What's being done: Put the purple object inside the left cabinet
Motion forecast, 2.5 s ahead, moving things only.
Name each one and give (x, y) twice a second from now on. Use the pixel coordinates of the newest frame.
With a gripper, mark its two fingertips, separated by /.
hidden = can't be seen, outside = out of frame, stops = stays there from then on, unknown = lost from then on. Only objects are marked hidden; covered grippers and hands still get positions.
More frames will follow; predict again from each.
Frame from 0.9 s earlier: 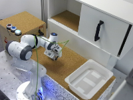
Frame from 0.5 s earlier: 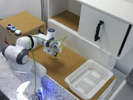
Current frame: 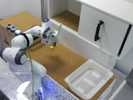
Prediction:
small purple object: (53, 45) (58, 36) (63, 28) (67, 26) (69, 25) (69, 25)
gripper: (55, 41)/(52, 40) (57, 31)/(55, 31) (63, 24)/(61, 23) (67, 22)/(65, 21) (70, 23)/(68, 21) (70, 21)/(67, 20)

